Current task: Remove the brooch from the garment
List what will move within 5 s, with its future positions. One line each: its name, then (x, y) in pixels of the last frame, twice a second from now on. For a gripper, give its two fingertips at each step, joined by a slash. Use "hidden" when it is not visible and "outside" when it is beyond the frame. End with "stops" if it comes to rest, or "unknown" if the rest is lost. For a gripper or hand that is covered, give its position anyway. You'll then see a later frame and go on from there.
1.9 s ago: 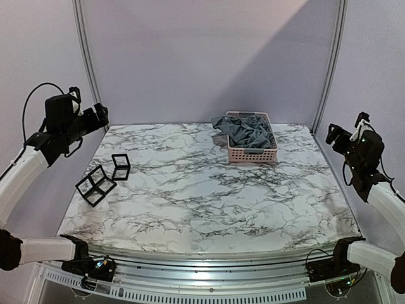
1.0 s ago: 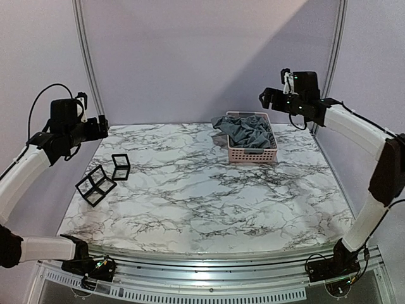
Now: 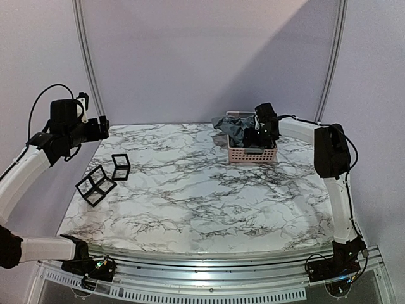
gray button-up shirt: (246, 131) (241, 124) (230, 100) (201, 119) (200, 187) (200, 203) (200, 203) (203, 197) (213, 150) (221, 115) (234, 187)
robot's left gripper: (85, 127)/(109, 124) (85, 127)/(108, 124) (83, 127)/(107, 123) (87, 125)/(111, 123) (114, 125)/(137, 127) (153, 162)/(176, 166) (158, 187)/(182, 191) (161, 197)/(170, 197) (158, 127)/(158, 127) (117, 51)/(118, 52) (143, 174)/(161, 178)
robot's right gripper: (244, 140)/(260, 143) (244, 120)/(246, 121) (240, 65)/(241, 65) (207, 76)/(208, 75) (188, 147)/(203, 137) (220, 149)/(242, 146) (227, 188)/(245, 188) (232, 183)/(234, 183) (254, 97)/(254, 97) (315, 39)/(315, 39) (277, 151)/(278, 151)

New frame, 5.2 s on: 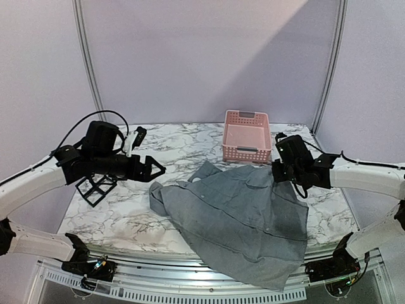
gray button-up shirt: (240, 220) (240, 220) (240, 220) (240, 220) (240, 220) (238, 219) (229, 214) (227, 211) (227, 208) (229, 209) (230, 210)
robot's left gripper: (147, 169)/(166, 171) (162, 173)/(183, 174) (202, 162)/(221, 166) (201, 162)/(221, 168) (205, 168)/(215, 170) (199, 167)/(200, 167) (178, 136)/(179, 136) (169, 124)/(169, 123) (180, 98)/(181, 98) (195, 100)/(195, 100) (203, 107)/(204, 108)
robot's right gripper: (277, 165)/(283, 164) (270, 161)/(294, 163) (275, 172)/(296, 179) (274, 176)/(293, 183) (275, 178)/(290, 184) (281, 181)/(285, 183) (279, 187)/(283, 188) (275, 183)/(291, 189) (242, 139)/(258, 139) (200, 135)/(214, 129) (198, 127)/(201, 126)

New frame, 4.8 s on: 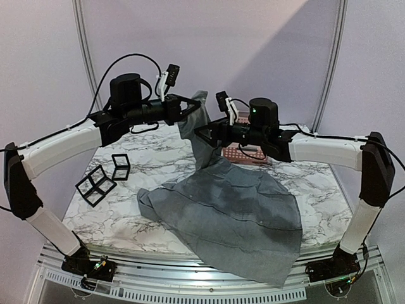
gray button-up shirt: (230, 209) (230, 213) (235, 217) (240, 221) (244, 223) (244, 223) (244, 223) (244, 223) (243, 223) (219, 190) (185, 156)
robot's left gripper: (200, 104)/(200, 105) (187, 113)/(200, 120) (172, 160)/(191, 163) (169, 169)/(189, 171) (174, 178)/(188, 177) (182, 176)/(192, 175) (183, 180)/(191, 180) (181, 182)/(191, 182) (189, 182)/(189, 182) (168, 128)/(168, 128) (125, 96)/(126, 96)
robot's right gripper: (195, 132)/(206, 126) (223, 134)/(223, 133) (268, 141)/(268, 141) (299, 169)/(300, 169) (312, 176)/(313, 176) (310, 177)/(311, 177) (310, 175)/(310, 176) (309, 176)/(310, 176) (308, 174)/(308, 174) (314, 117)/(314, 117) (343, 90)/(343, 90)

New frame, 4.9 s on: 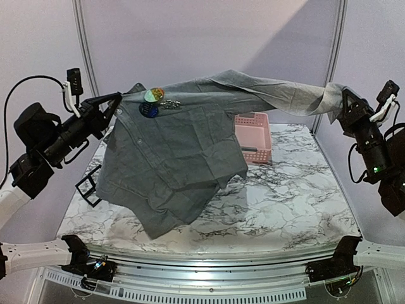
gray button-up shirt: (184, 147) (191, 181) (194, 194) (196, 196) stops
round blue brooch: (149, 110) (184, 145) (197, 161) (200, 166) (202, 170) stops
round multicolored brooch: (154, 95) (190, 137) (205, 155) (208, 160) (211, 165) stops
silver sparkly brooch: (170, 104) (199, 145) (211, 162) (213, 167) (216, 172) stops
robot's left gripper: (122, 96)/(122, 96) (169, 136)/(169, 136) (189, 141)/(189, 141) (171, 143)/(186, 144) (154, 139)/(176, 140) (172, 171)/(193, 172) (185, 172)/(204, 170) (185, 172)/(204, 171) (184, 171)/(204, 170) (190, 168)/(209, 165) (195, 168)/(211, 163)
robot's right gripper: (344, 91)/(344, 91) (317, 120)/(317, 121) (311, 155)/(312, 156) (309, 159)/(324, 173) (290, 155)/(309, 164) (259, 184)/(274, 190) (243, 207)/(258, 211) (241, 210)/(255, 211) (241, 213)/(250, 213) (245, 217)/(245, 217) (247, 228)/(247, 228)

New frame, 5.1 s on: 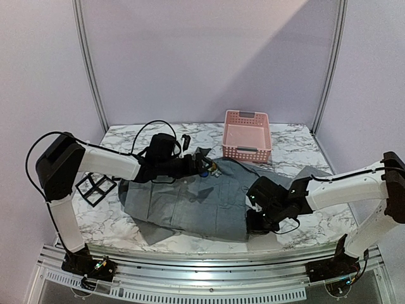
gray button-up shirt: (197, 198) (197, 198) (197, 198) (197, 198) (197, 198) (197, 200) (200, 205) (203, 208) stops
round blue brooch: (203, 172) (203, 172) (203, 172) (202, 172) (202, 172) (204, 173) (207, 180) (208, 184) stops
round multicolored brooch: (211, 167) (211, 166) (211, 166) (211, 166) (211, 166) (212, 168) (215, 175) (217, 179) stops
silver sparkly brooch: (216, 174) (216, 173) (216, 173) (216, 173) (216, 173) (217, 176) (220, 183) (221, 186) stops
robot's left gripper: (194, 169)/(211, 164) (186, 170)/(203, 165) (184, 169)/(202, 166) (183, 171)/(201, 168) (183, 171)/(200, 168) (183, 171)/(200, 168) (183, 170)/(201, 168) (185, 170)/(204, 170) (194, 147)/(215, 151) (200, 159)/(219, 161) (203, 162)/(214, 162)
robot's right gripper: (247, 231)/(247, 231) (246, 227)/(253, 228) (242, 213)/(253, 214) (241, 211)/(251, 212) (239, 213)/(247, 212) (243, 215)/(243, 215) (243, 235)/(244, 235) (237, 212)/(252, 212) (251, 177)/(270, 178) (263, 185)/(281, 186) (264, 182)/(277, 182)

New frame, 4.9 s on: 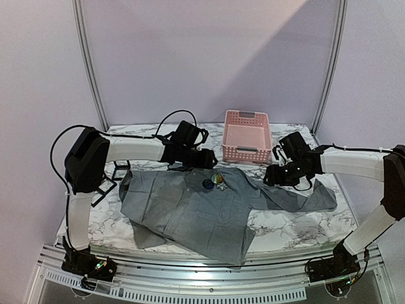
robot's left gripper: (203, 162)/(216, 162) (206, 161)/(210, 162) (205, 165)/(205, 165) (198, 155)/(199, 155) (198, 156)/(198, 156) (195, 151)/(202, 151) (182, 144)/(201, 145) (185, 161)/(205, 162) (184, 181)/(203, 180) (180, 190)/(199, 189) (175, 192)/(195, 190)
robot's right gripper: (264, 181)/(279, 181) (264, 183)/(274, 183) (267, 184)/(268, 184) (273, 180)/(274, 180) (274, 178)/(274, 178) (274, 177)/(276, 177) (266, 164)/(280, 164) (250, 164)/(262, 162) (244, 167)/(253, 165) (246, 166)/(249, 166) (251, 167)/(251, 167)

